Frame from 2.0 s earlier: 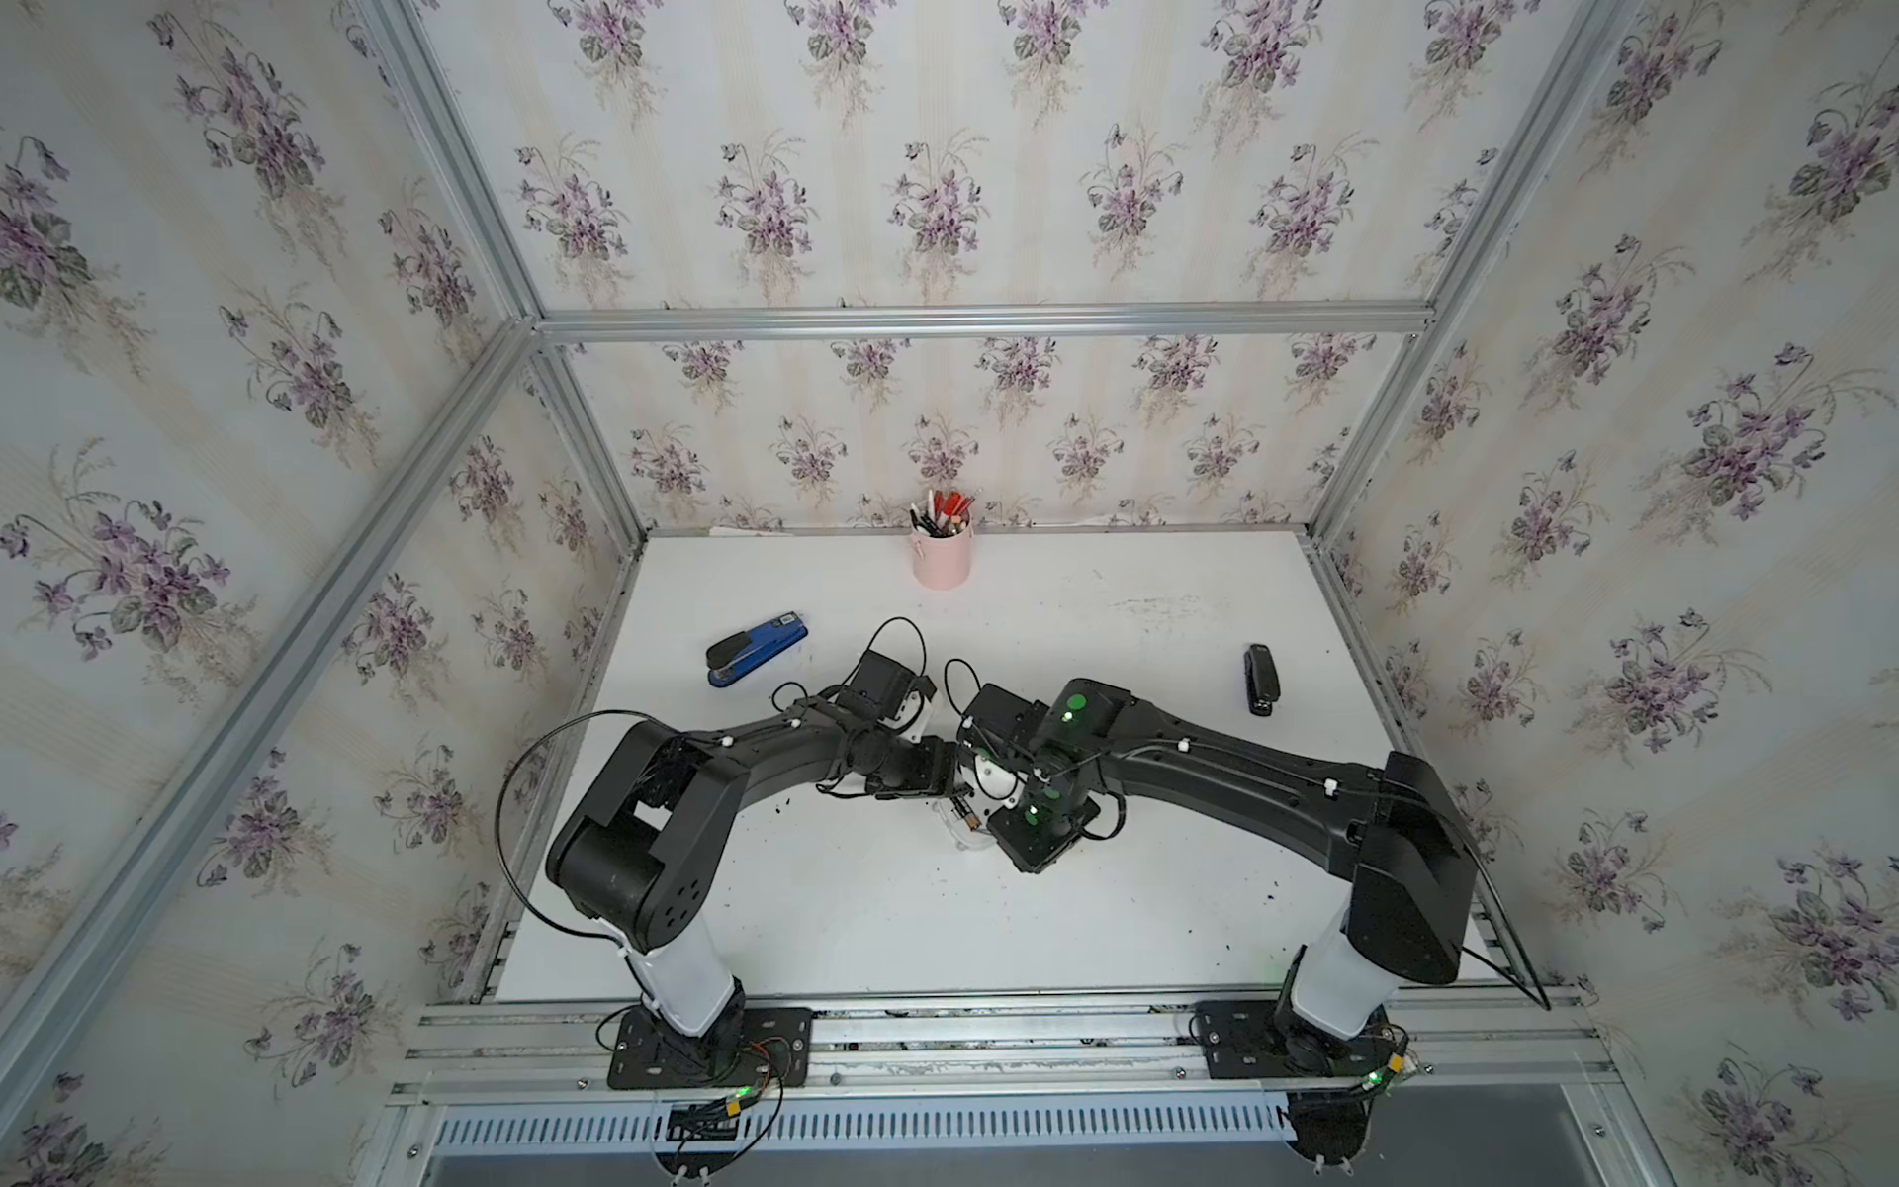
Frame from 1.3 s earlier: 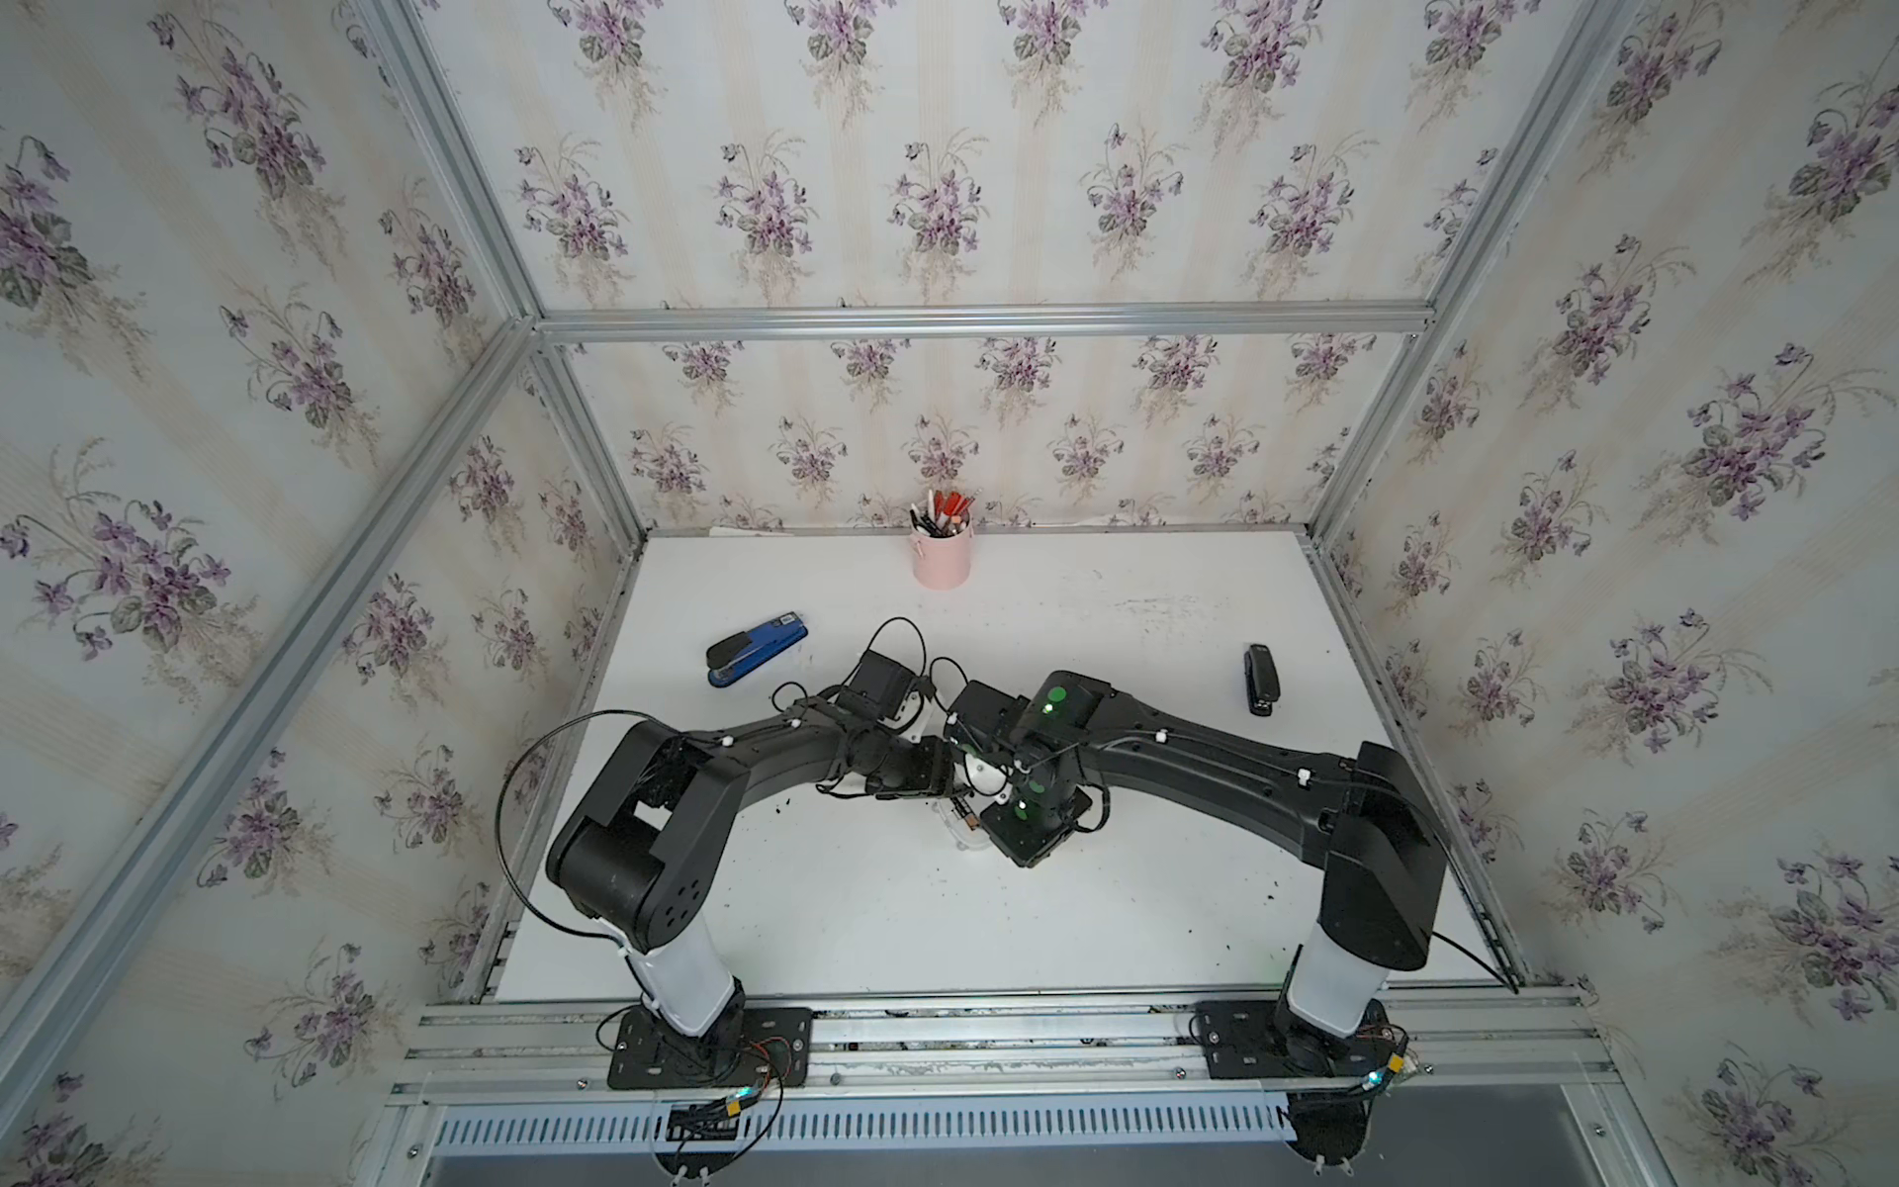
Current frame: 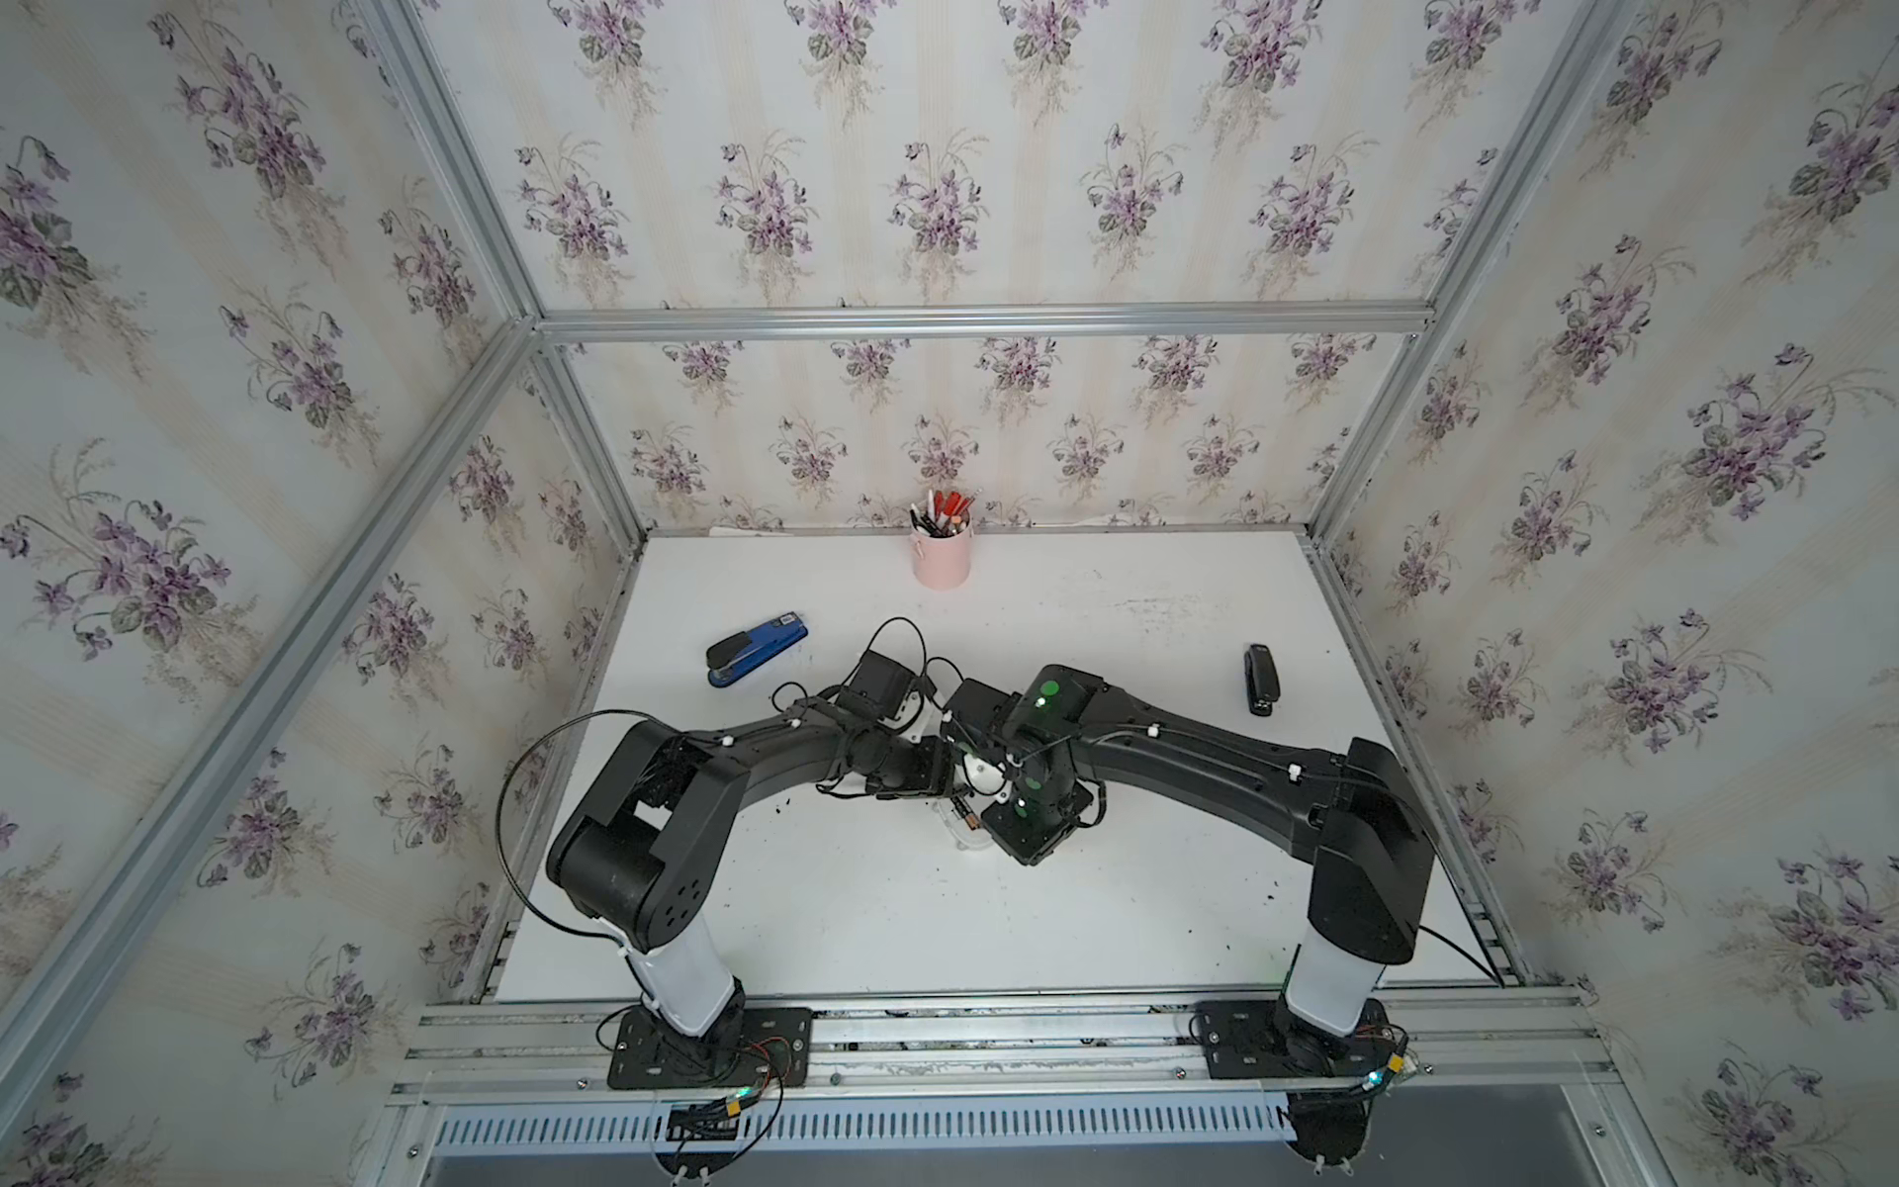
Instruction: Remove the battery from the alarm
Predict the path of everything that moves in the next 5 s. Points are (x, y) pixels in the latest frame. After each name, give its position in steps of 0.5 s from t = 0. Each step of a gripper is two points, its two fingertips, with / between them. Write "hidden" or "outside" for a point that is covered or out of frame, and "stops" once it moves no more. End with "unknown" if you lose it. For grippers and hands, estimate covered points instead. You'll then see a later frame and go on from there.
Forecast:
robot's left gripper: (925, 802)/(967, 800) (927, 802)/(968, 799) (931, 800)/(970, 797) (931, 799)/(970, 797) (909, 799)/(965, 797) (856, 785)/(924, 776) (849, 771)/(920, 767) (853, 770)/(924, 767) (864, 756)/(935, 752) (862, 767)/(935, 778) (889, 761)/(939, 777)
robot's right gripper: (1023, 860)/(1035, 849) (1028, 871)/(1040, 860) (1032, 912)/(1044, 902) (1011, 892)/(1024, 883) (1010, 887)/(1023, 878) (1018, 871)/(1030, 863) (1058, 794)/(1072, 792) (1106, 794)/(1119, 791) (1122, 786)/(1142, 782) (1098, 727)/(1150, 717) (1070, 735)/(1107, 732)

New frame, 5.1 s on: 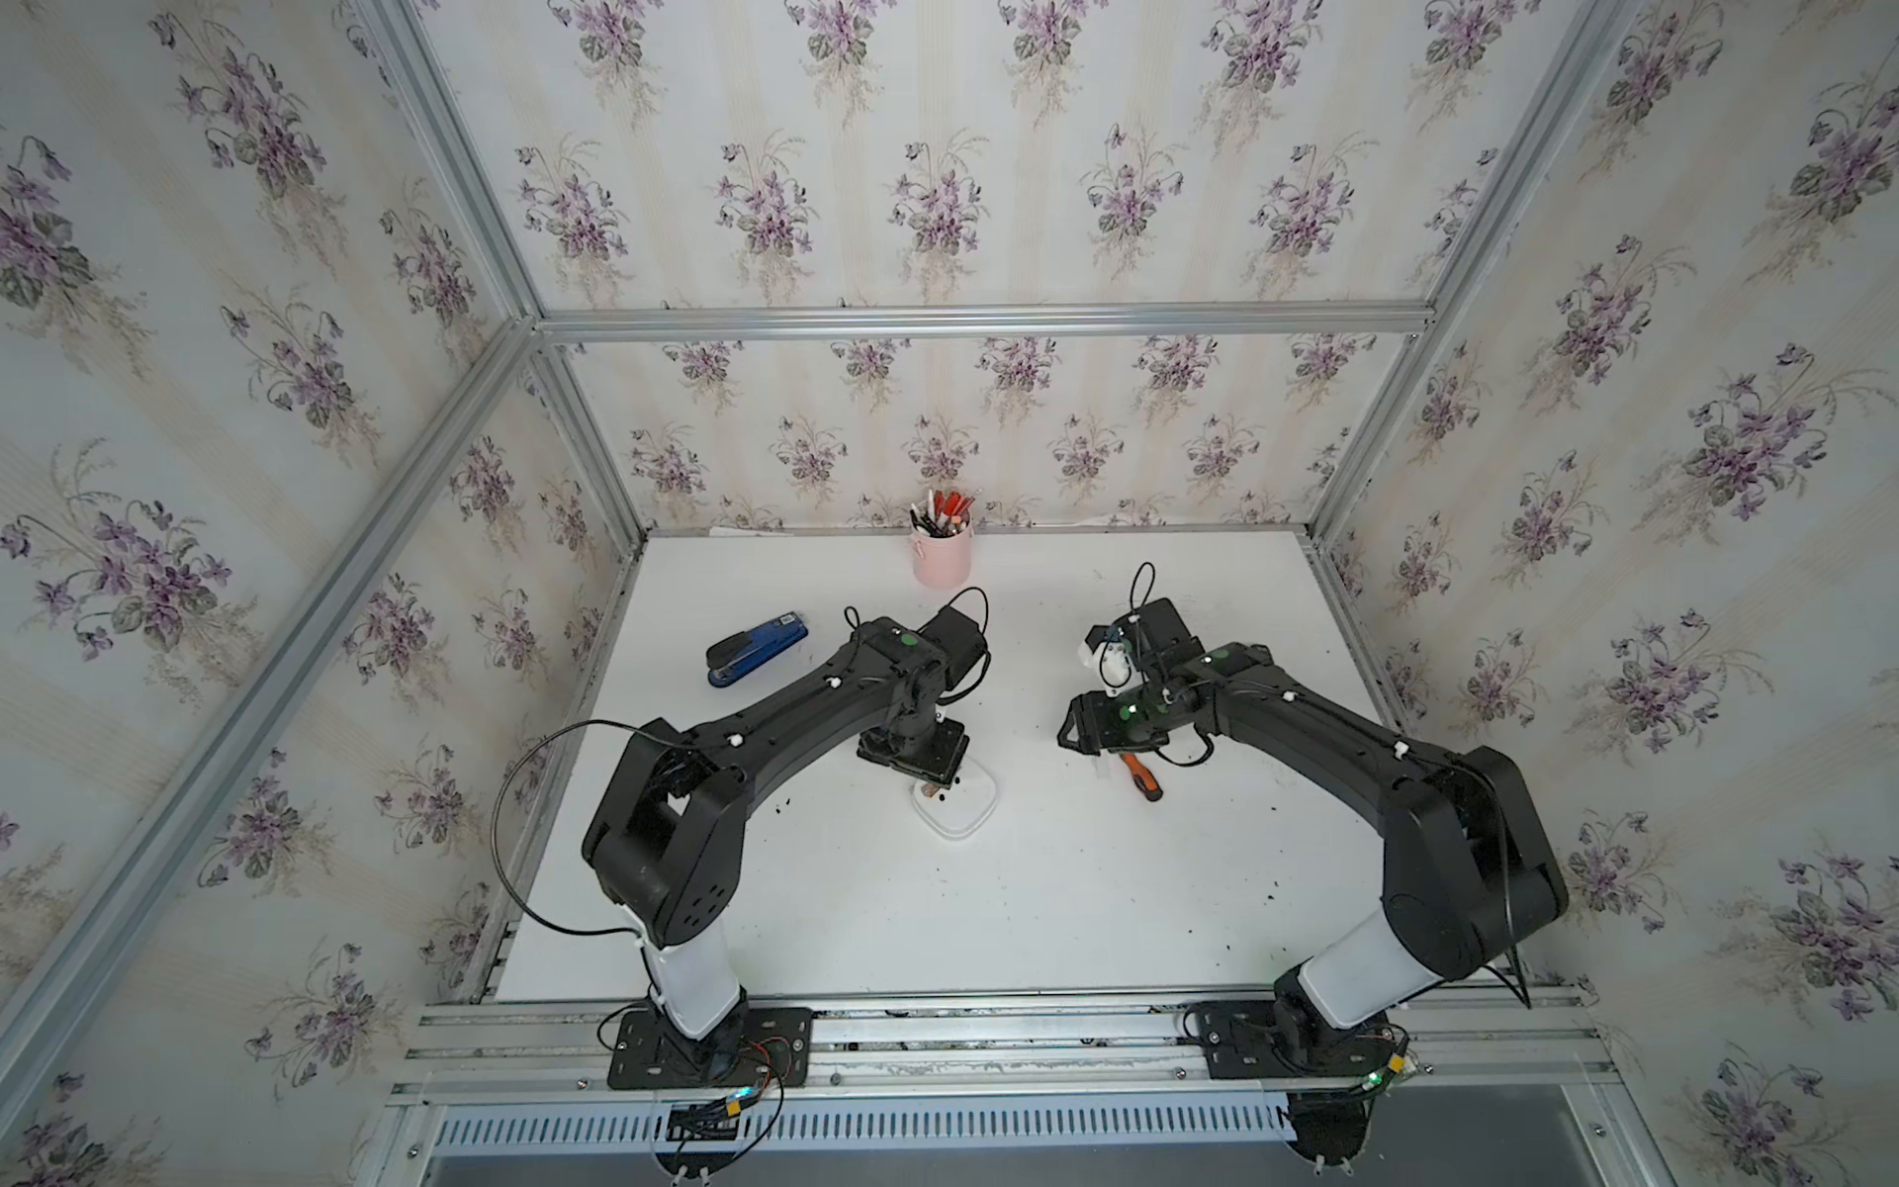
robot's left gripper: (892, 761)/(941, 779) (904, 767)/(948, 785) (912, 774)/(941, 787) (915, 776)/(942, 787) (920, 779)/(940, 788) (924, 781)/(939, 787) (929, 782)/(938, 786) (927, 778)/(935, 781) (937, 748)/(946, 751) (1019, 718)/(1027, 721) (1067, 734)/(1075, 735)
robot's right gripper: (1058, 742)/(1093, 740) (987, 789)/(1026, 792) (982, 796)/(1019, 798) (984, 798)/(1021, 800) (985, 799)/(1022, 801) (986, 799)/(1023, 801) (985, 799)/(1021, 800) (985, 799)/(1022, 799) (1000, 772)/(1036, 775) (1100, 718)/(1139, 733) (1124, 727)/(1163, 745)

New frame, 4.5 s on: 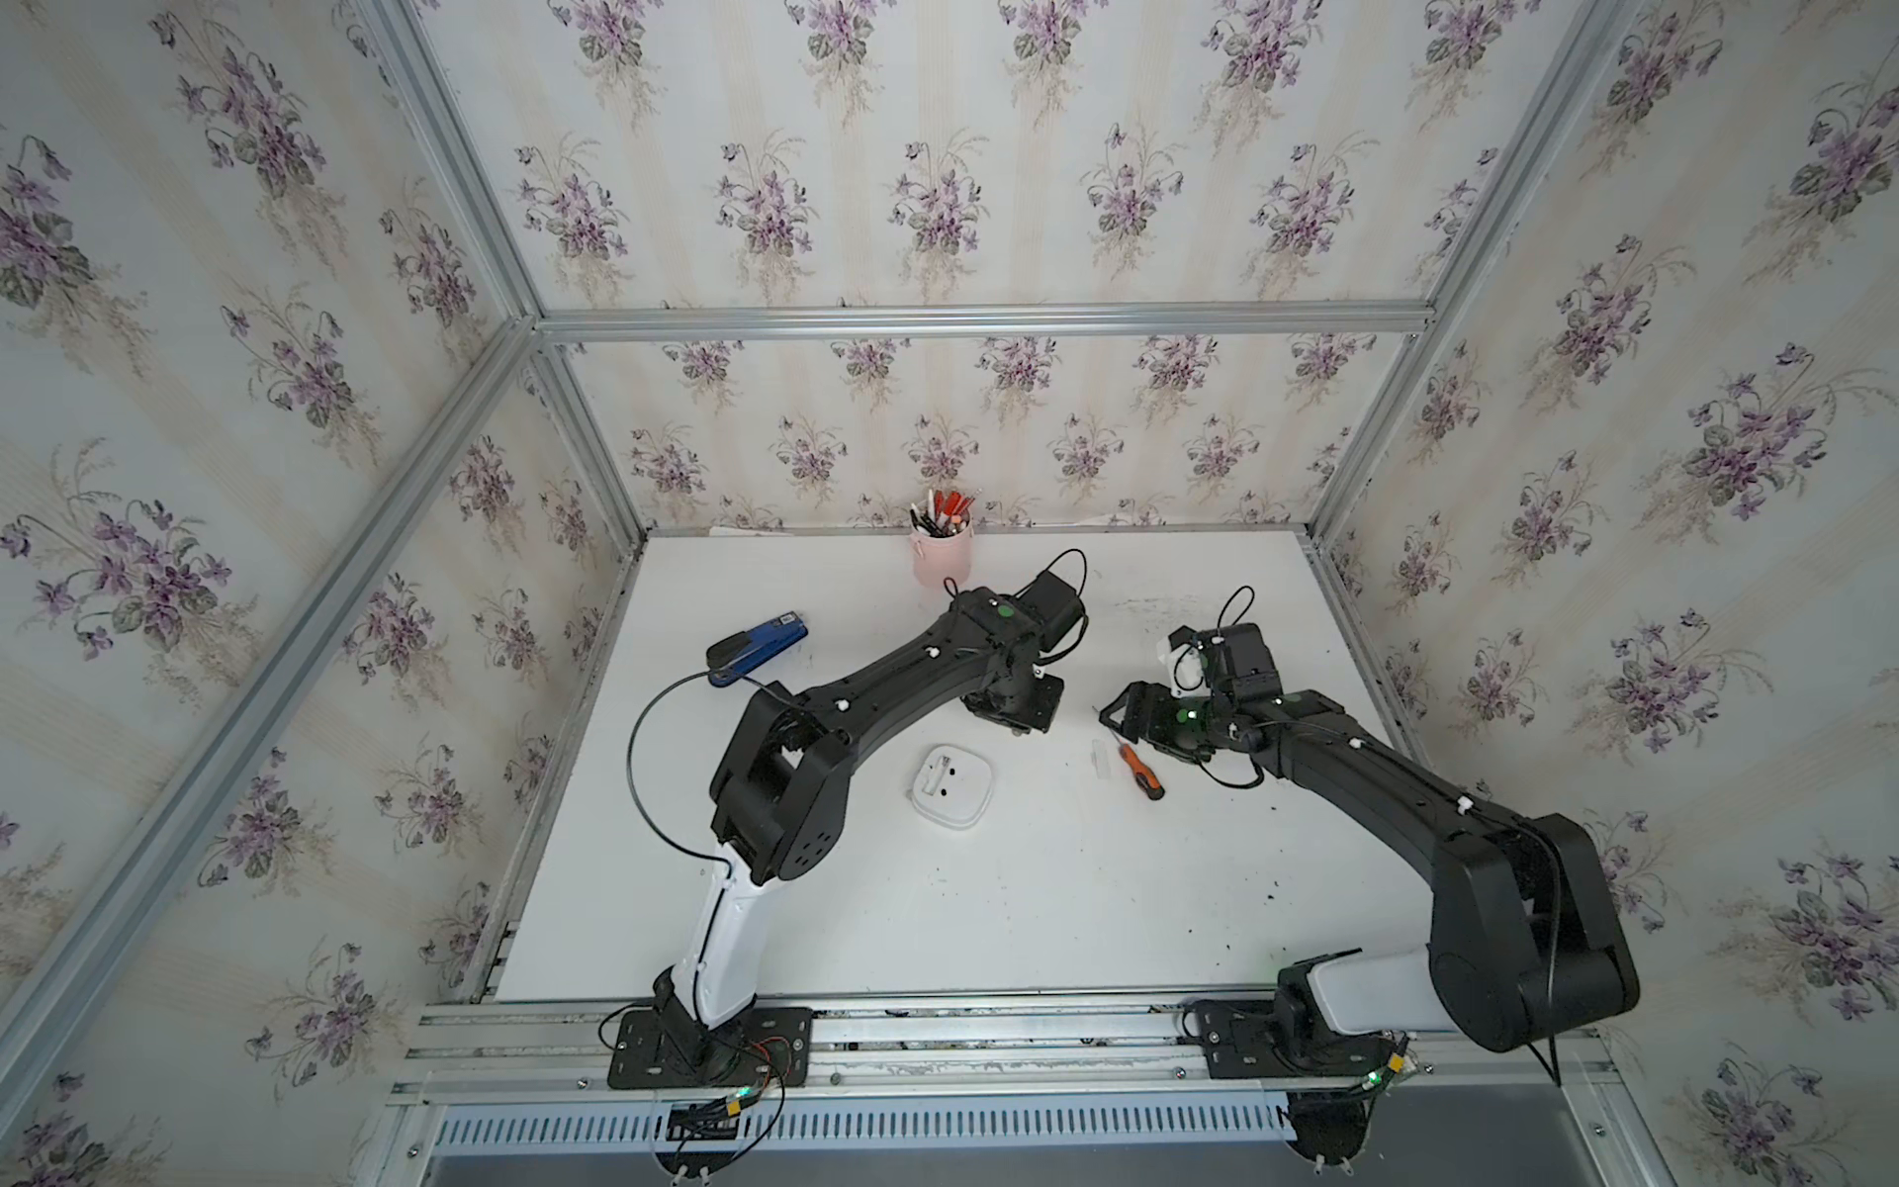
white square alarm clock: (949, 786) (949, 786) (949, 786) (949, 786) (949, 786) (949, 786) (949, 786) (962, 769) (973, 751) stops
robot's left gripper: (1019, 718)/(1027, 721) (1067, 734)/(1075, 735) (1068, 744)/(1084, 747) (1034, 701)/(1080, 708) (890, 709)/(921, 708) (940, 670)/(945, 671) (953, 704)/(954, 704) (943, 731)/(944, 731) (932, 756)/(932, 756) (926, 706)/(927, 706) (933, 746)/(934, 746)
robot's right gripper: (1101, 718)/(1139, 733) (1124, 728)/(1163, 745) (1126, 738)/(1165, 754) (1125, 735)/(1163, 751) (1050, 770)/(1076, 781) (1000, 835)/(1002, 836) (957, 850)/(958, 851) (964, 811)/(965, 812) (988, 789)/(990, 791) (1016, 778)/(1017, 779) (1018, 762)/(1020, 763)

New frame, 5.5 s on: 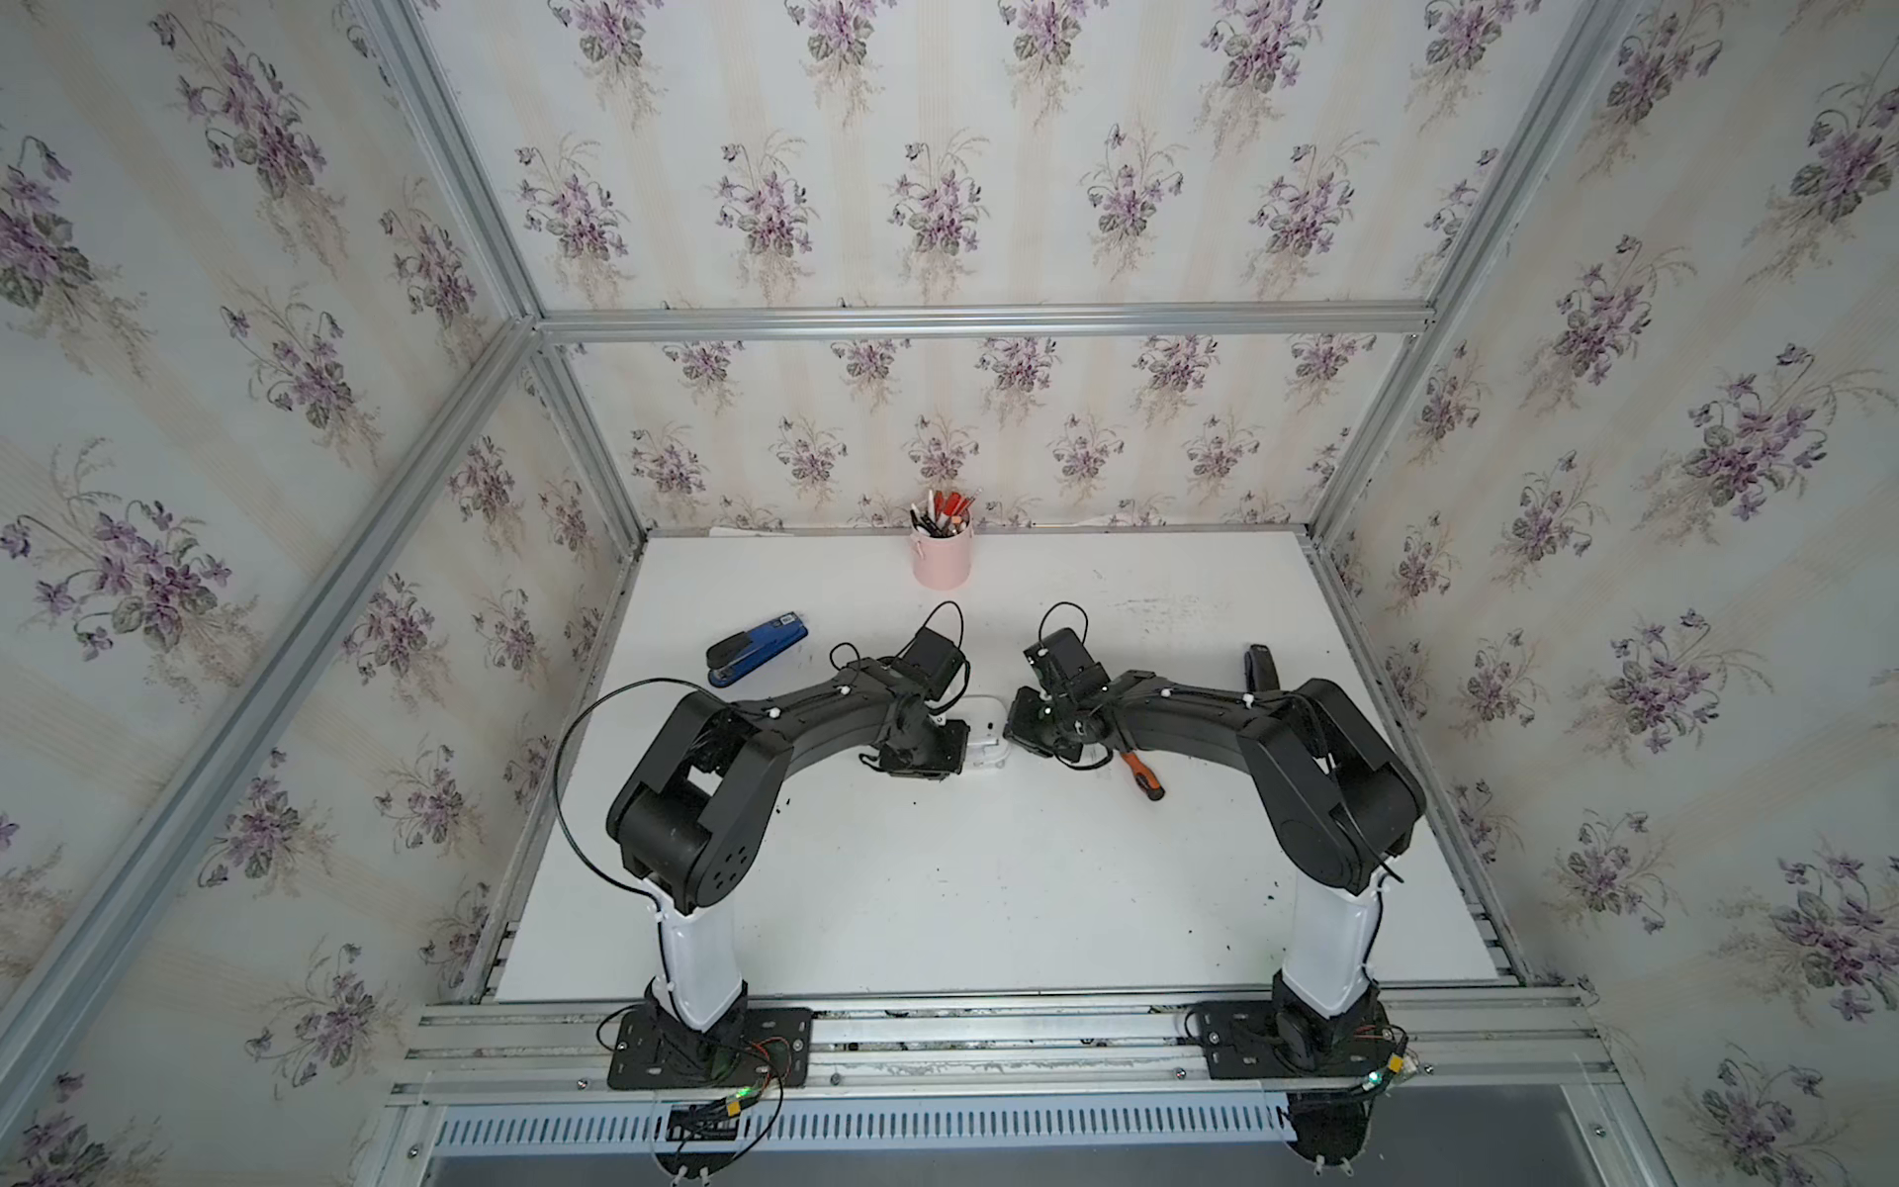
robot's left gripper: (947, 770)/(947, 770) (896, 765)/(929, 766) (897, 768)/(932, 769) (894, 779)/(929, 780) (893, 782)/(926, 783) stops
robot's right gripper: (1011, 735)/(1013, 735) (1038, 717)/(1058, 724) (1099, 747)/(1117, 751) (1087, 745)/(1103, 748) (1088, 751)/(1102, 752) (1077, 760)/(1090, 760) (1079, 747)/(1096, 747) (1081, 755)/(1101, 754) (1088, 760)/(1100, 759) stops

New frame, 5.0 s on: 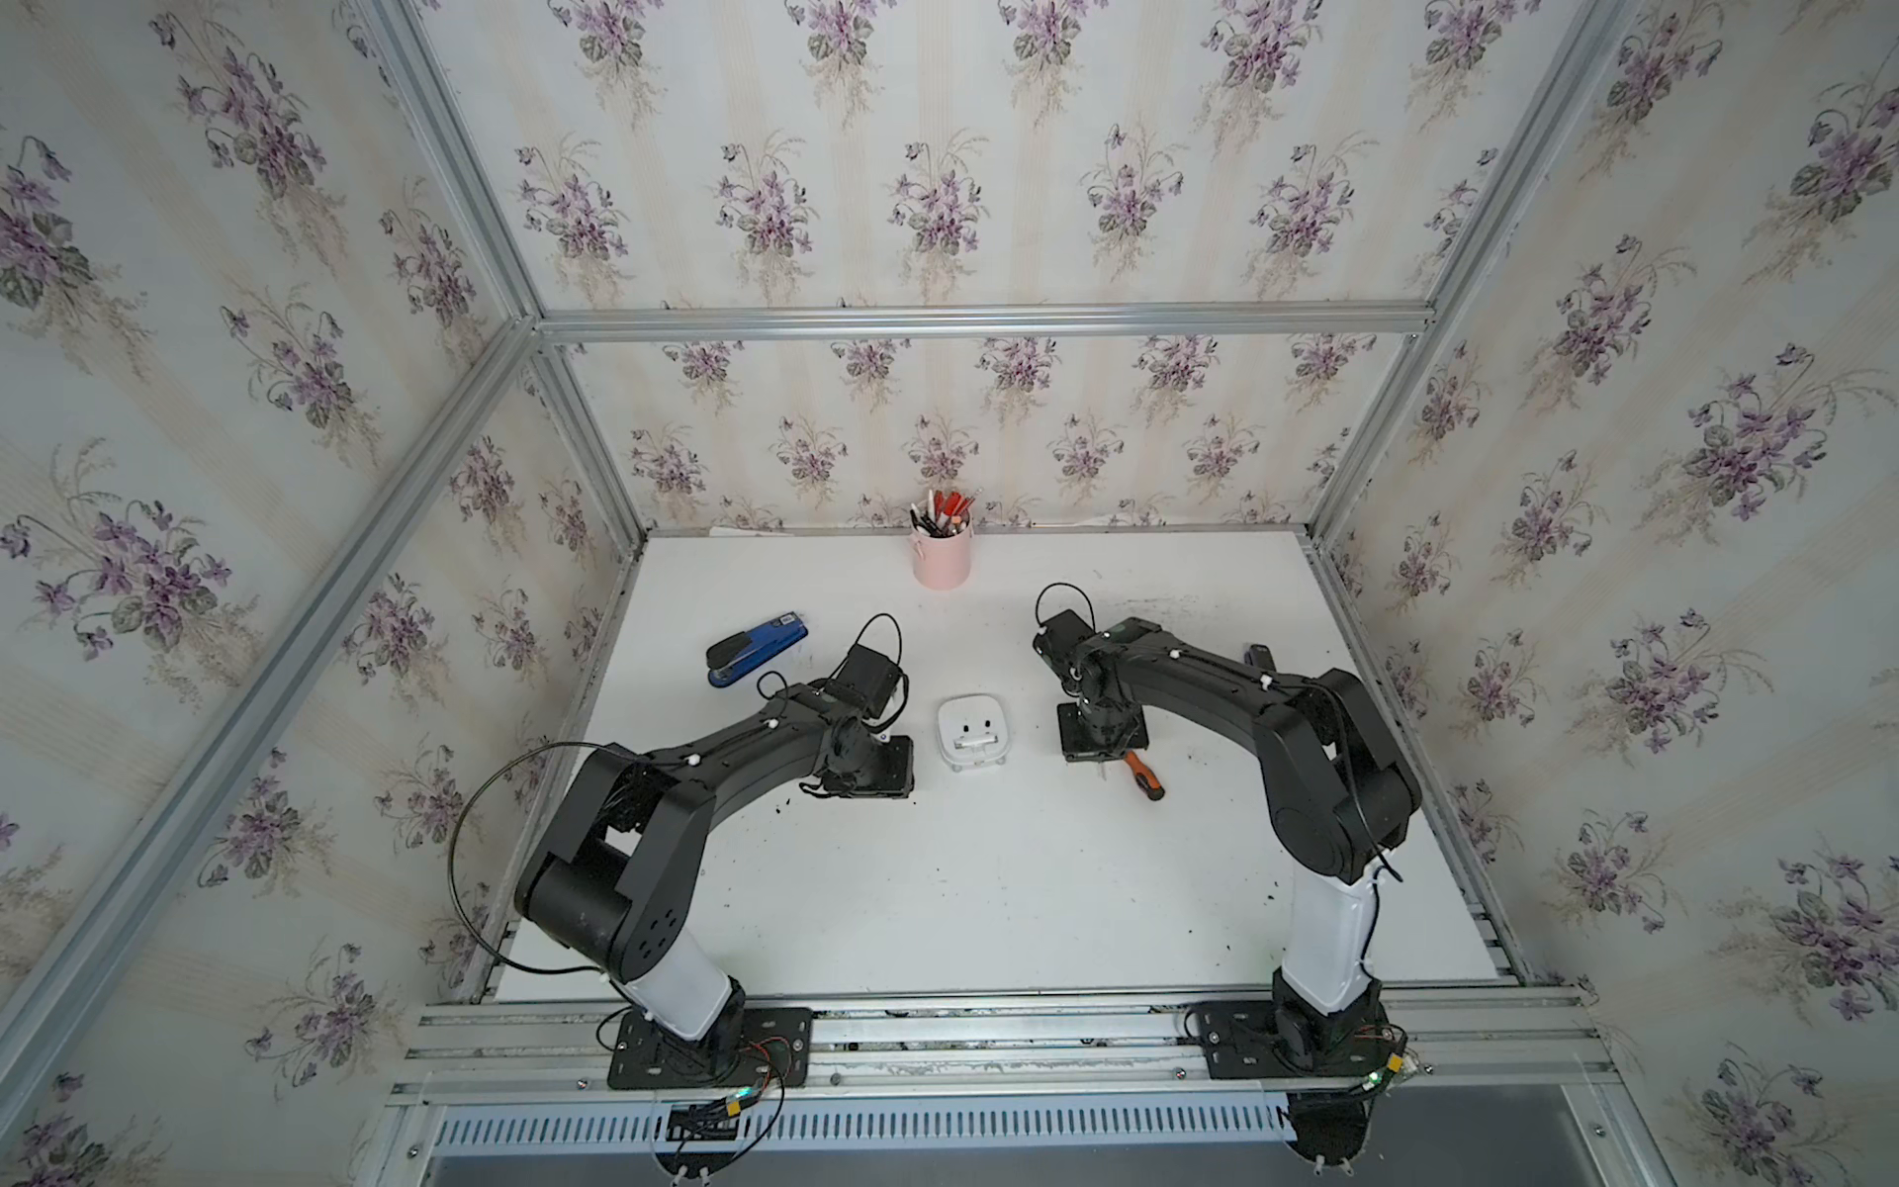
robot's left gripper: (881, 785)/(912, 785) (883, 784)/(913, 784) (896, 764)/(924, 762) (888, 726)/(915, 720) (886, 714)/(911, 707) (904, 701)/(927, 693) (913, 703)/(934, 695) stops
robot's right gripper: (1098, 756)/(1100, 756) (1099, 748)/(1100, 748) (1098, 710)/(1100, 709) (1060, 708)/(1062, 707) (1022, 721)/(1023, 719) (987, 746)/(987, 744) stops

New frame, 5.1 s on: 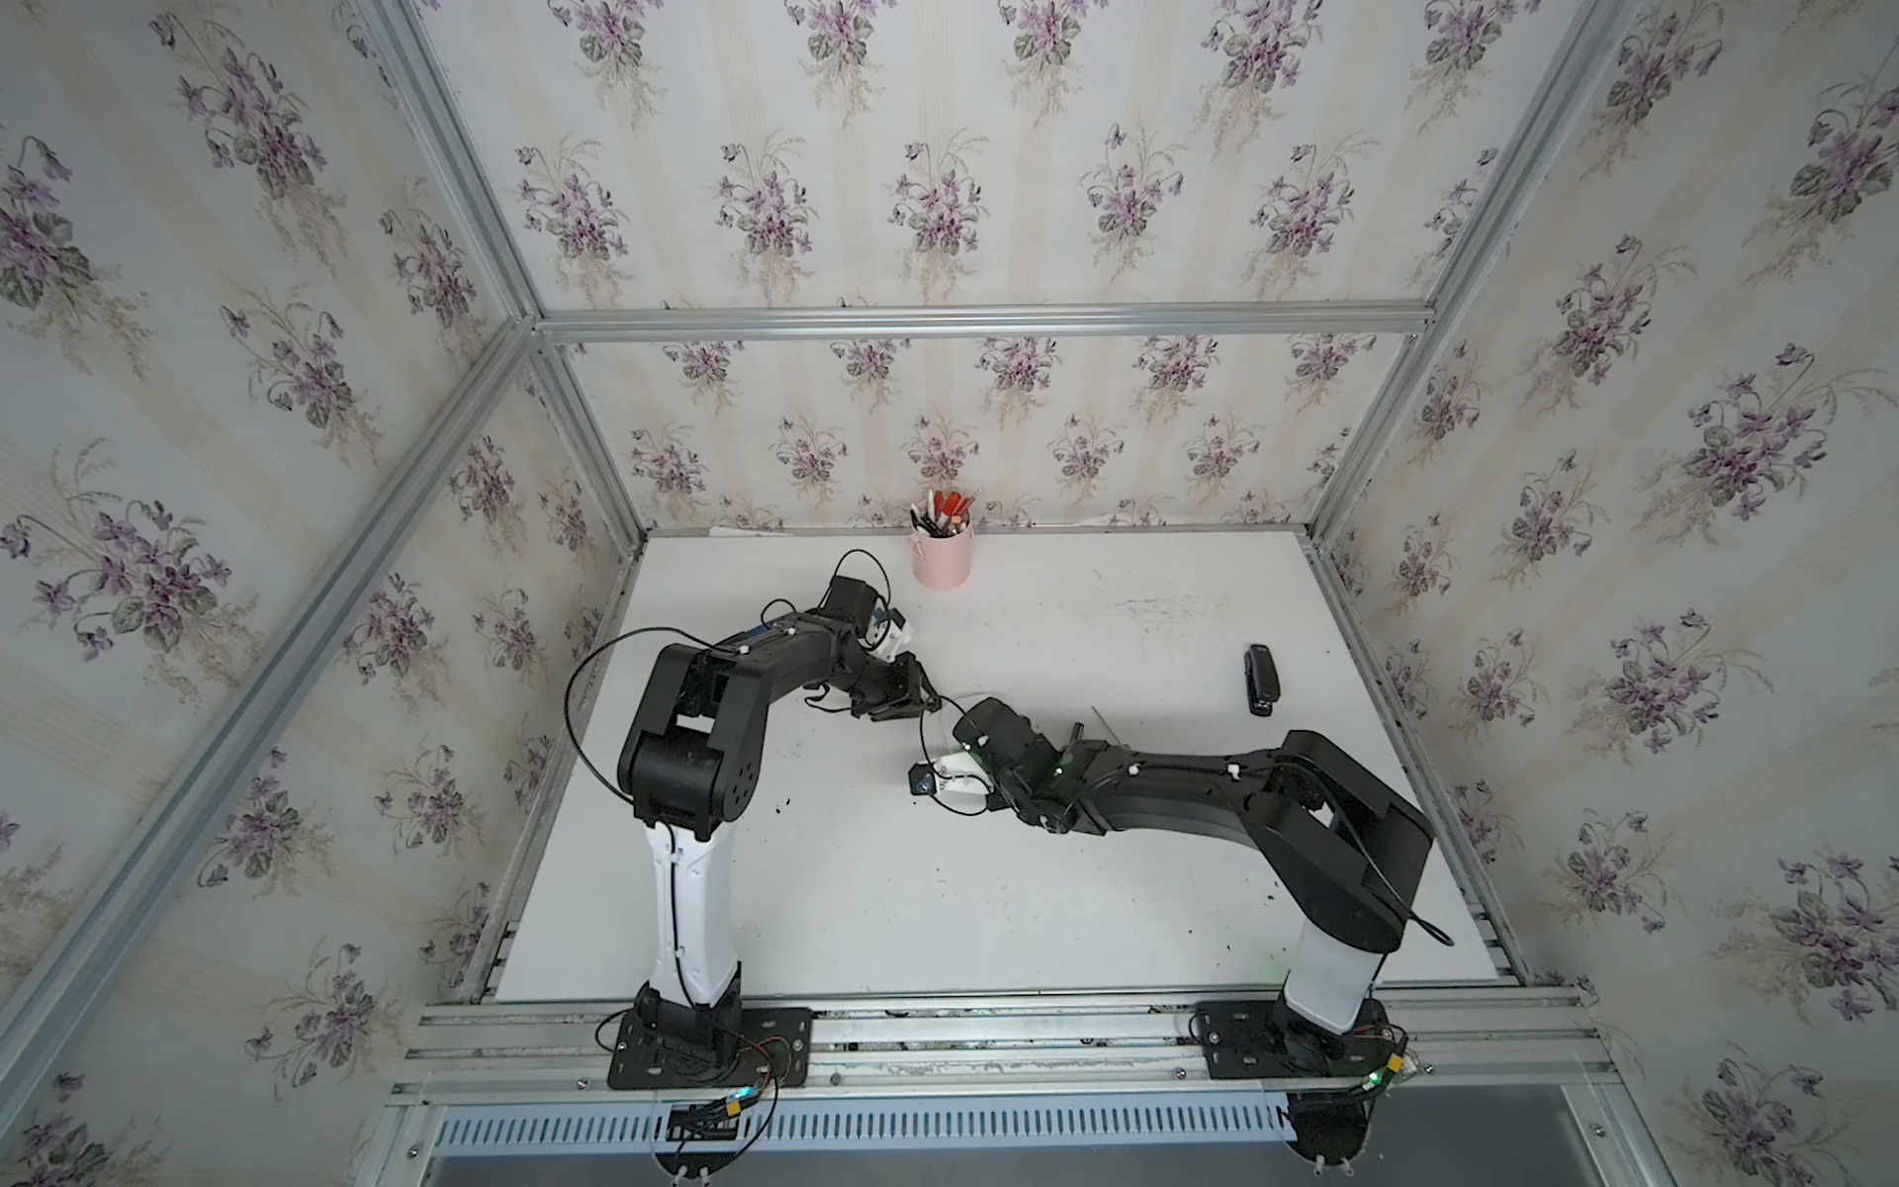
white square alarm clock: (976, 730) (976, 730) (976, 730) (976, 730) (978, 730) (984, 737) (992, 753) (997, 777) stops
robot's left gripper: (920, 711)/(940, 704) (924, 711)/(944, 704) (925, 711)/(946, 705) (916, 668)/(942, 659) (960, 668)/(966, 667) (954, 700)/(961, 699) (963, 725)/(970, 724) (957, 759)/(964, 758) (945, 738)/(952, 737) (958, 747)/(961, 746) (963, 773)/(967, 773)
robot's right gripper: (986, 744)/(985, 742) (990, 735)/(990, 733) (991, 728)/(991, 726) (1018, 655)/(1020, 653) (1025, 795)/(1027, 796) (1019, 774)/(1021, 775) (1039, 753)/(1041, 755) (1009, 730)/(1010, 731) (1073, 804)/(1074, 805) (1039, 805)/(1040, 807) (1046, 777)/(1047, 778)

